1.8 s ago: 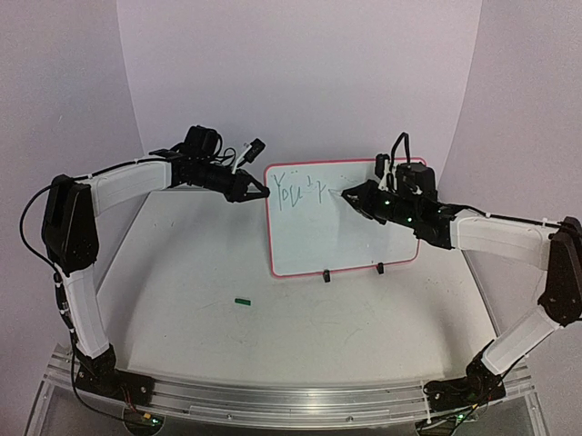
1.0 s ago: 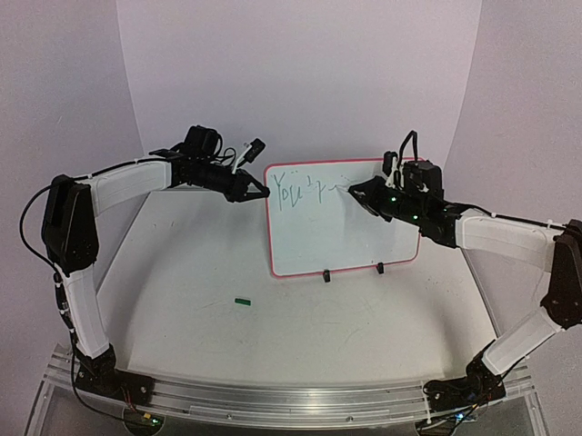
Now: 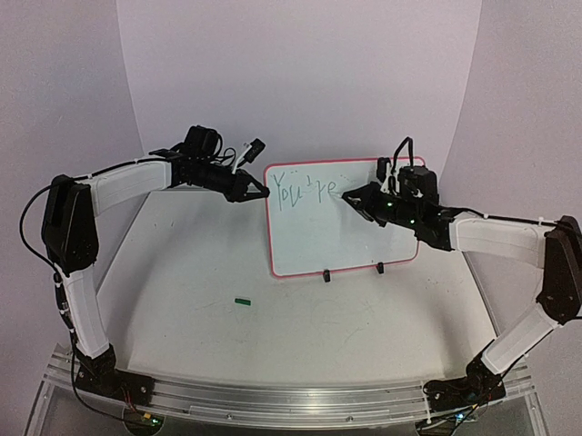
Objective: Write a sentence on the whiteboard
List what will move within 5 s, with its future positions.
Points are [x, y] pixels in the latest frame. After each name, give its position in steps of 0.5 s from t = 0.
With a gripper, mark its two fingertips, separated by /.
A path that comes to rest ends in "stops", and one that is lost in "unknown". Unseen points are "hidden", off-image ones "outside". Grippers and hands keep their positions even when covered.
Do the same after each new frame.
white marker pen: [344, 196] [346, 202] [356, 197] [365, 194] [369, 196] [373, 197] [370, 192] [367, 194] [369, 194] [374, 183] [375, 177]
right gripper: [342, 198]/[343, 194] [345, 203]/[346, 200] [354, 199]/[355, 195] [363, 195]/[365, 191] [367, 197]/[369, 193] [371, 198]/[372, 195] [369, 193]/[370, 190] [365, 195]/[366, 191] [368, 195]/[368, 191] [372, 184]/[373, 180] [373, 178]/[374, 174]

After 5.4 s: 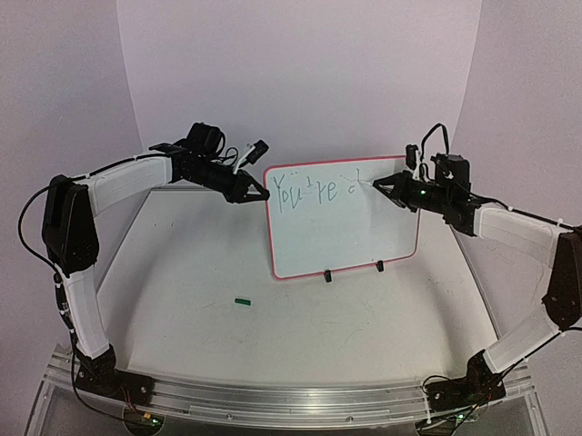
white marker pen: [375, 184] [373, 198] [375, 190] [380, 185] [378, 197] [381, 200] [386, 197] [385, 196] [383, 193] [386, 188] [382, 188]
right gripper: [373, 185]/[374, 182] [371, 200]/[372, 196] [373, 191]/[374, 187] [378, 186]/[379, 182] [376, 198]/[377, 195] [379, 201]/[380, 197] [384, 199]/[385, 195] [383, 198]/[384, 193] [382, 194]/[382, 190] [384, 189]/[385, 185] [381, 190]/[382, 185]

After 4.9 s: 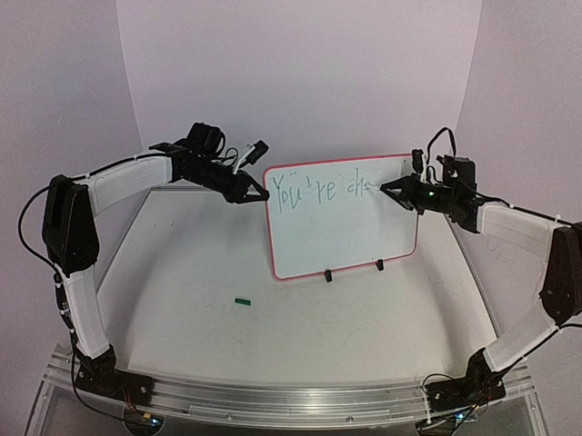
white marker pen: [382, 188] [386, 188] [389, 188] [388, 186] [388, 191] [388, 198] [389, 196] [390, 189] [394, 186] [400, 181] [397, 189]
right gripper: [380, 190]/[381, 185] [384, 189]/[385, 185] [388, 189]/[389, 185] [386, 187]/[388, 184] [386, 192]/[387, 189] [386, 199]/[387, 195] [387, 197]/[388, 194] [389, 191]/[390, 187] [392, 188]/[393, 184] [398, 182]/[399, 178] [395, 190]/[396, 186]

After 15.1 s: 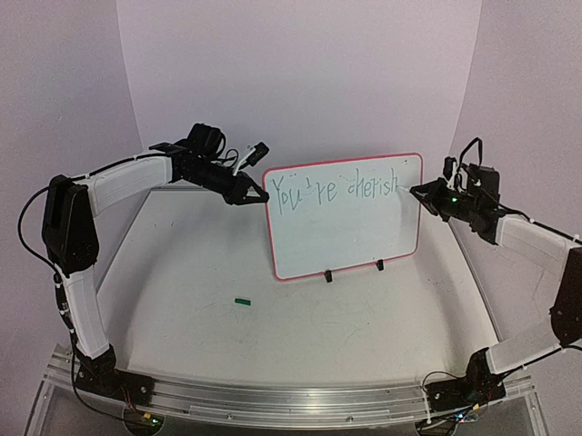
white marker pen: [411, 191] [414, 187] [414, 188] [416, 181] [412, 183] [416, 184] [420, 186] [421, 184] [419, 182] [417, 191] [420, 184]
right gripper: [409, 192]/[410, 188] [412, 188]/[413, 184] [412, 188]/[413, 185] [415, 182]/[416, 178] [410, 183]/[411, 180] [414, 185]/[415, 182] [418, 187]/[419, 183] [419, 185]/[420, 182] [418, 183]/[419, 180] [415, 192]/[417, 188] [418, 185]/[419, 182]

